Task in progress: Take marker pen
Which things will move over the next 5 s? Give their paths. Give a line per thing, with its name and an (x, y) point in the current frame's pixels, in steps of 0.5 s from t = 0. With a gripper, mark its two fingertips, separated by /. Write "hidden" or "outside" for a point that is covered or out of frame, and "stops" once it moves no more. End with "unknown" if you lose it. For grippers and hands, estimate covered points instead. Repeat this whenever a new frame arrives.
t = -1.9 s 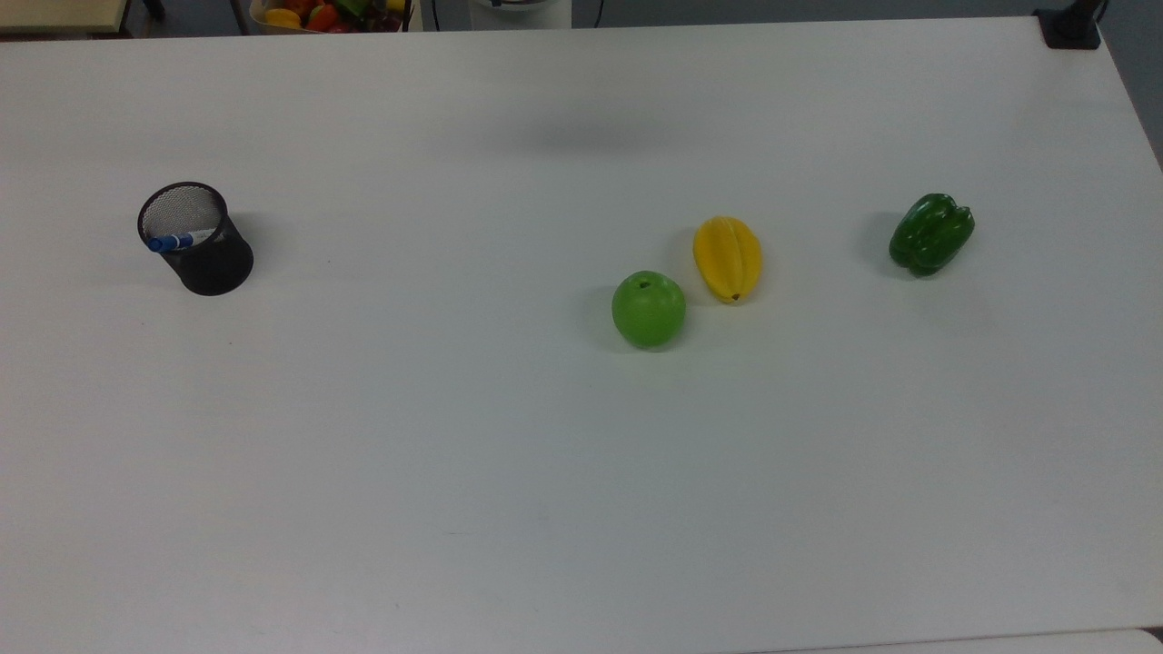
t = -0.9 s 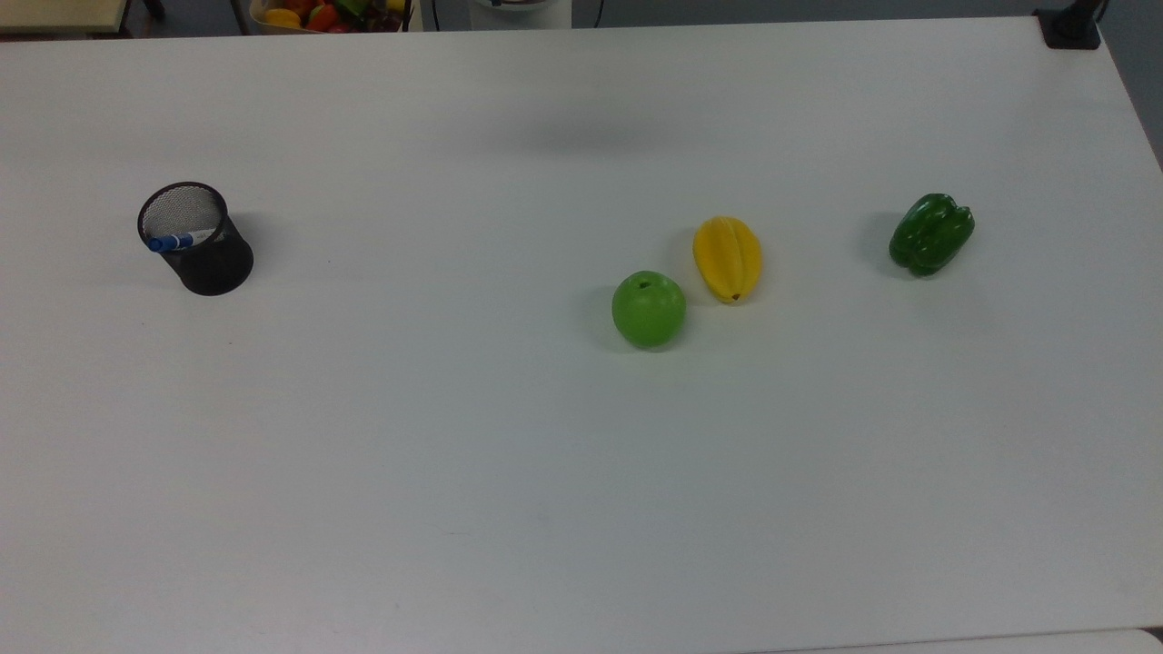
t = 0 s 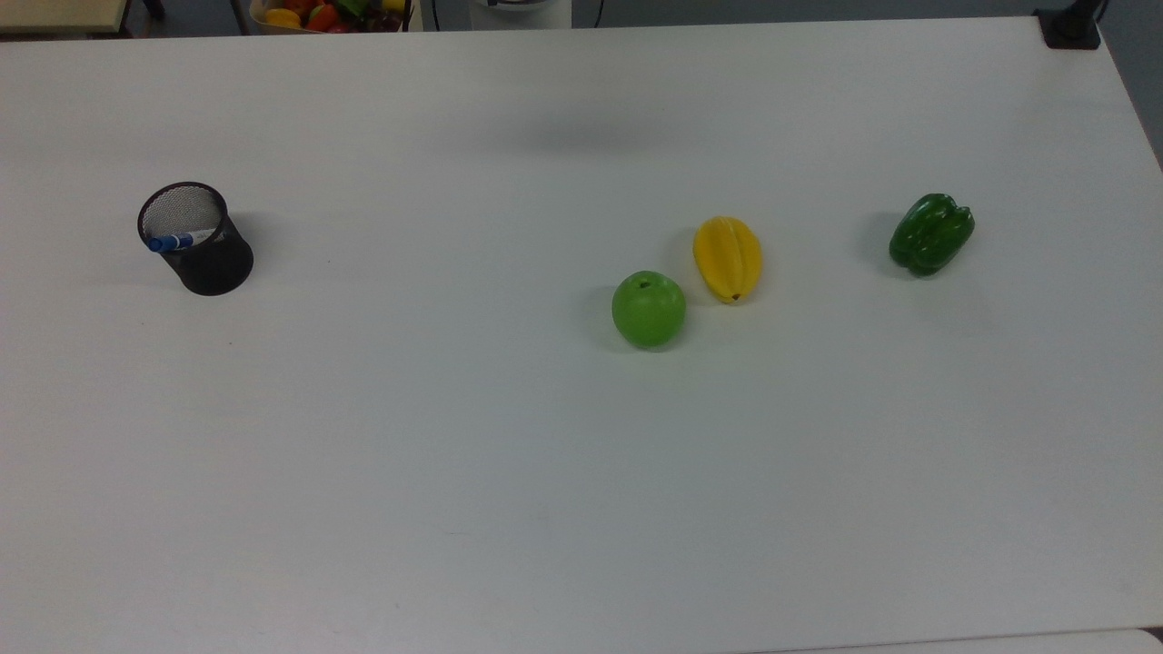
gripper: (382, 7)/(487, 4) (353, 6)/(460, 6) (231, 13)/(344, 24) (106, 37)/(208, 62) (92, 125)/(159, 149) (114, 182)/(165, 202) (138, 214)/(188, 233) (143, 239)/(192, 257) (135, 244)/(184, 263) (147, 257)/(164, 263) (143, 256)/(160, 262)

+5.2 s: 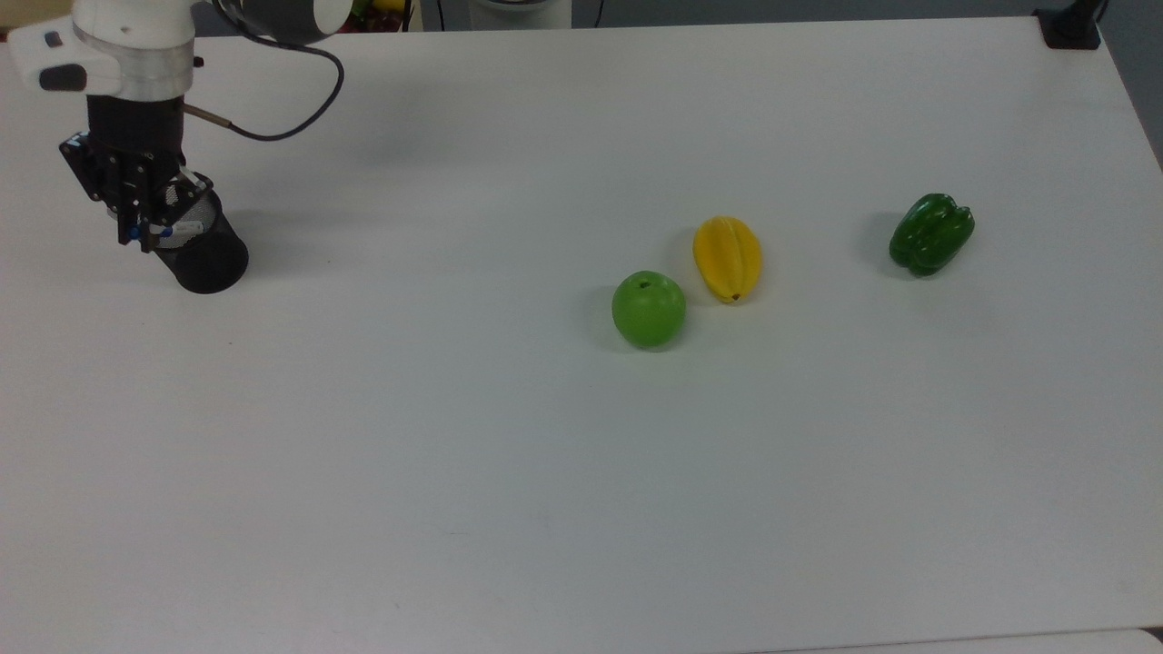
blue and white marker pen: (171, 229) (133, 176) (159, 120) (282, 73) (429, 67) (510, 114) (524, 158) (531, 193) (544, 213) (558, 226) (563, 229)
gripper: (131, 247)/(148, 254) (82, 183)/(100, 190) (88, 131)/(107, 136) (215, 88)/(233, 89) (395, 94)/(413, 92) (501, 145)/(519, 145) (517, 203)/(533, 203) (525, 246)/(541, 247) (542, 267)/(558, 267) (558, 280)/(573, 280) (551, 281)/(587, 280)

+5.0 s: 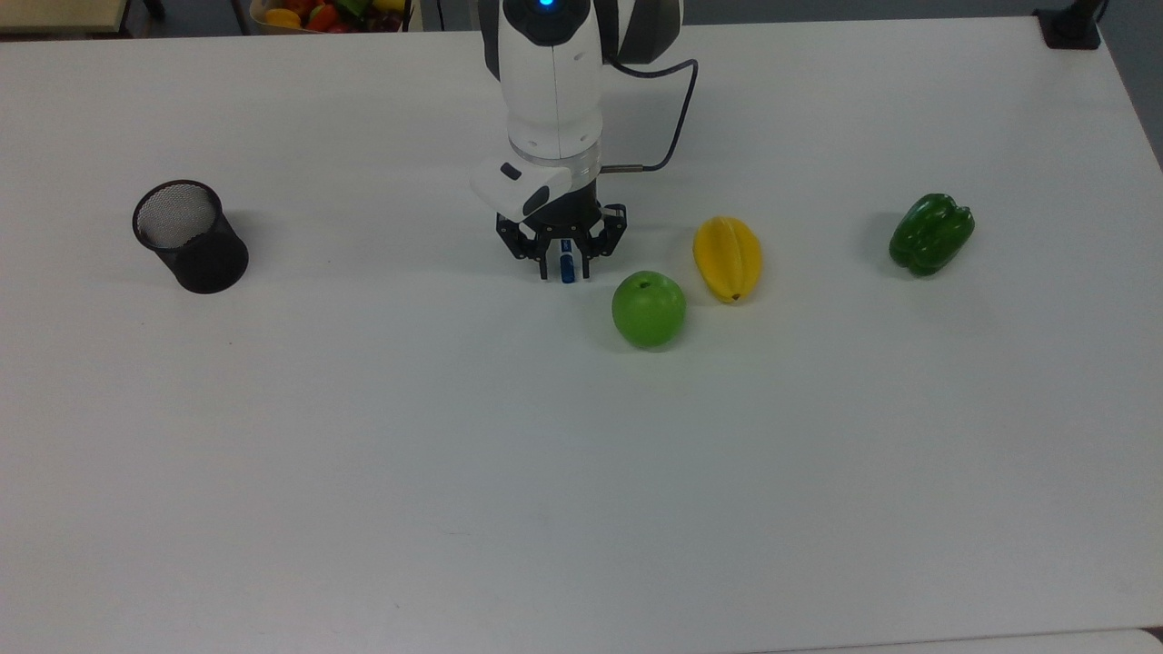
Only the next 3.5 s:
gripper: (551, 281)/(588, 280) (531, 275)/(607, 273) (513, 211)/(599, 211) (489, 96)/(578, 117) (469, 1)/(562, 27) outside/(502, 1) (386, 11)/(490, 10) (385, 14)/(489, 11)

